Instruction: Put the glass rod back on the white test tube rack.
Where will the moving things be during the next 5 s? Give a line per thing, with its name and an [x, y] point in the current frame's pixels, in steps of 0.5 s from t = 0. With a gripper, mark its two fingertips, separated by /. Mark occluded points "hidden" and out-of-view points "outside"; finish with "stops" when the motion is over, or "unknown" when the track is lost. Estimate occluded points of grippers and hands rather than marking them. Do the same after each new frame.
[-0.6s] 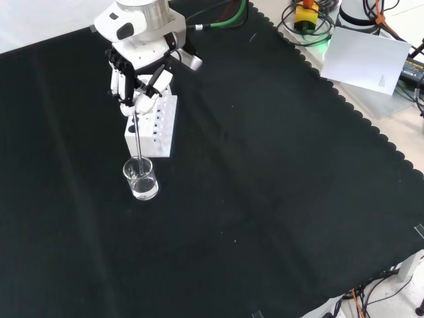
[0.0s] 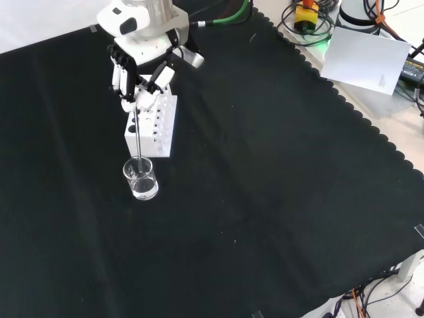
glass rod: [138, 138] [134, 119] [131, 101] [127, 86] [123, 70] [125, 61] [126, 60] [132, 63] [134, 66] [134, 70] [135, 72]
robot gripper with white padded fingers: [131, 108]/[140, 107] [128, 87]/[138, 86] [126, 65]/[136, 66] [122, 49]/[131, 50] [118, 33]/[127, 34] [119, 25]/[129, 26] [121, 23]/[130, 25] [126, 27]/[136, 29] [128, 30]/[138, 31] [128, 35]/[138, 37] [128, 37]/[137, 39]

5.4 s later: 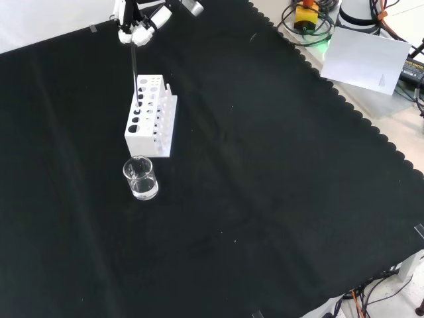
glass rod: [135, 75] [136, 81] [137, 93] [138, 99] stops
robot gripper with white padded fingers: [128, 40]/[137, 42] [129, 48]/[138, 50] [129, 63]/[139, 63] [130, 69]/[139, 70] [130, 70]/[140, 71] [131, 71]/[142, 71] [132, 71]/[144, 72] [130, 69]/[143, 71] [128, 70]/[145, 72] stops

